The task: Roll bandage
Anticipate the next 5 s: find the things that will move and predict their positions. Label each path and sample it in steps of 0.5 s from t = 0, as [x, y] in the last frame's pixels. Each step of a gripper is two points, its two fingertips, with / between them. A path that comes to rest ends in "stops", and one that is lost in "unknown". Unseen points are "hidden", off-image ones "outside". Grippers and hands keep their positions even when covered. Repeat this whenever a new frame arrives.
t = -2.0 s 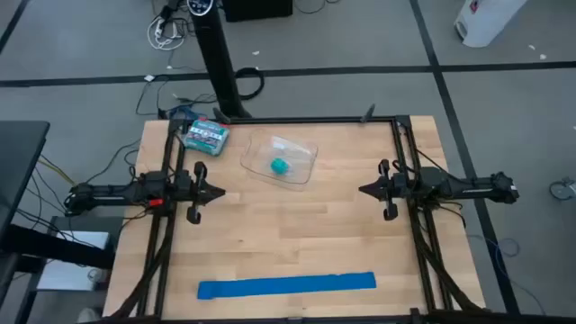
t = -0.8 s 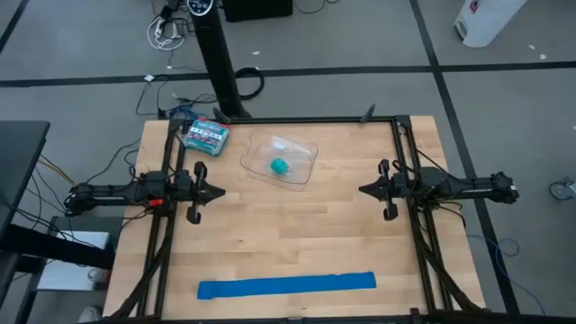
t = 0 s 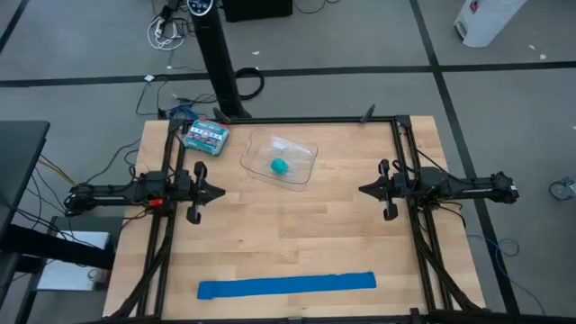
robot's left gripper: [226, 193]/[226, 195] [226, 193]/[226, 195] [226, 193]/[226, 195] [226, 193]/[226, 195] [222, 188]/[222, 190] [219, 184]/[218, 186] [215, 179]/[214, 181] [218, 186]/[217, 188] [234, 214]/[232, 217] [239, 251]/[238, 254] [218, 279]/[217, 282]
robot's right gripper: [359, 189]/[359, 188] [359, 188]/[359, 188] [360, 186]/[360, 186] [363, 183]/[363, 183] [348, 196]/[348, 195] [315, 209]/[315, 209] [285, 225]/[285, 225] [267, 240]/[267, 240] [265, 230]/[265, 230] [265, 234]/[265, 234] [269, 252]/[269, 252]

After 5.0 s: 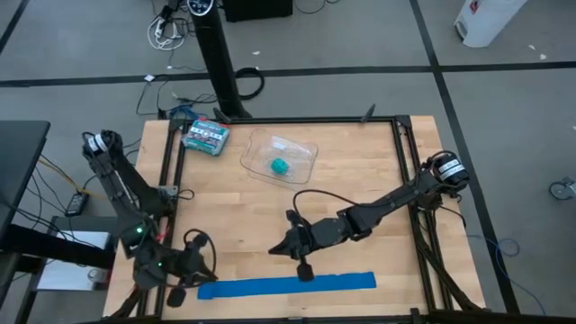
robot's left gripper: [216, 282]/[215, 284] [202, 297]/[202, 299] [195, 302]/[195, 304] [199, 290]/[199, 292] [210, 280]/[210, 282] [192, 301]/[191, 303] [204, 297]/[204, 299] [217, 280]/[218, 282] [230, 268]/[230, 270] stops
robot's right gripper: [269, 253]/[269, 252] [264, 247]/[264, 247] [253, 264]/[253, 263] [256, 263]/[256, 262] [259, 264]/[258, 263] [258, 259]/[257, 259] [258, 260]/[257, 259] [258, 267]/[257, 264] [257, 260]/[256, 255] [262, 264]/[261, 258] [258, 272]/[257, 266]

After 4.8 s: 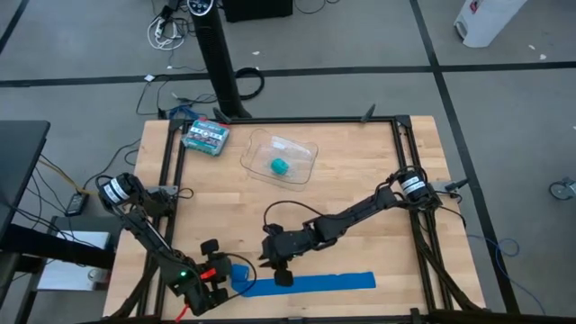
blue bandage: [296, 283] [297, 283] [297, 283] [297, 283] [298, 283] [301, 283] [303, 283] [304, 283] [304, 283] [304, 278] [300, 253]
robot's left gripper: [233, 266]/[233, 268] [233, 267]/[234, 269] [234, 266]/[235, 269] [236, 265]/[236, 268] [236, 265]/[236, 267] [241, 273]/[241, 275] [245, 275]/[246, 277] [248, 273]/[249, 276] [247, 269]/[248, 271] [241, 255]/[242, 257] [245, 235]/[246, 238]
robot's right gripper: [259, 267]/[259, 261] [252, 276]/[251, 271] [252, 272]/[251, 266] [252, 264]/[251, 256] [254, 272]/[253, 264] [263, 274]/[263, 267] [264, 280]/[263, 272] [258, 277]/[257, 269] [259, 269]/[258, 268] [261, 247]/[261, 246] [261, 202]/[261, 202]

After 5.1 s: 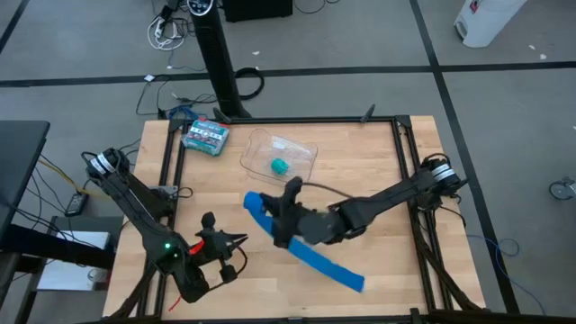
blue bandage: [299, 247] [284, 244] [288, 250] [287, 248] [285, 247] [285, 247] [288, 247] [289, 226] [302, 178] [297, 149] [288, 144]
robot's left gripper: [248, 234]/[249, 237] [256, 246]/[257, 249] [270, 248]/[274, 264] [262, 227]/[268, 243] [267, 218]/[274, 232] [271, 226]/[277, 242] [274, 216]/[280, 231] [287, 191]/[291, 204] [284, 152]/[287, 166] [269, 136]/[271, 151] [261, 122]/[265, 134]
robot's right gripper: [260, 197]/[260, 197] [271, 208]/[271, 208] [273, 217]/[273, 217] [274, 213]/[274, 213] [271, 203]/[271, 203] [273, 213]/[273, 213] [275, 206]/[275, 206] [290, 171]/[290, 171] [308, 127]/[308, 127] [303, 107]/[303, 107] [291, 108]/[291, 108]

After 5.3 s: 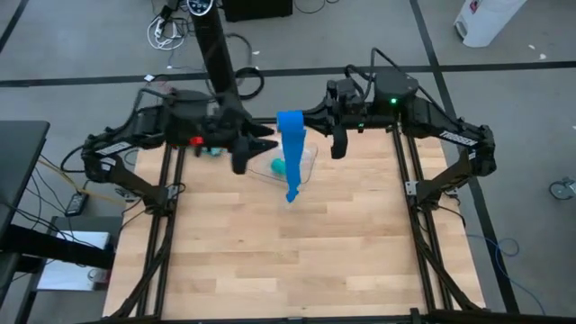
blue bandage: [292, 146] [298, 146] [298, 143] [289, 135] [291, 138] [294, 141] [295, 137] [297, 121] [298, 120] [298, 131] [297, 142]
robot's left gripper: [277, 132]/[281, 143] [288, 138]/[292, 150] [287, 133]/[291, 147] [288, 127]/[292, 140] [291, 141]/[291, 142] [289, 157]/[289, 157] [288, 160]/[288, 160] [288, 159]/[288, 160] [286, 163]/[286, 163] [288, 160]/[288, 160] [291, 151]/[291, 151]
robot's right gripper: [294, 118]/[294, 118] [304, 111]/[304, 111] [302, 106]/[302, 106] [294, 99]/[294, 99] [296, 98]/[296, 98] [308, 84]/[308, 84] [314, 69]/[314, 69] [321, 56]/[321, 56] [329, 54]/[329, 54] [324, 68]/[324, 68] [320, 92]/[320, 92]

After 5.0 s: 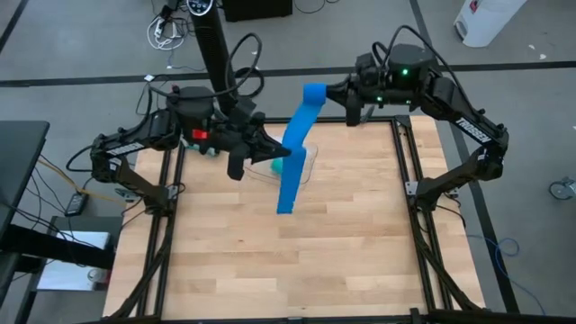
blue bandage: [297, 142] [299, 145] [298, 134] [298, 136] [299, 142] [302, 144] [303, 142] [305, 144] [309, 150] [313, 155] [310, 120]
robot's left gripper: [291, 151]/[291, 151] [290, 125]/[290, 126] [293, 134]/[293, 134] [293, 136]/[293, 136] [295, 118]/[295, 119] [304, 122]/[304, 122] [299, 108]/[299, 108] [298, 112]/[297, 115] [293, 121]/[290, 124] [289, 137]/[284, 140] [297, 129]/[297, 134]
robot's right gripper: [320, 92]/[320, 92] [318, 109]/[318, 109] [320, 87]/[320, 87] [319, 86]/[319, 86] [312, 112]/[312, 112] [305, 126]/[305, 126] [303, 135]/[303, 135] [304, 144]/[304, 144] [313, 147]/[313, 147] [315, 130]/[315, 130] [314, 102]/[314, 102]

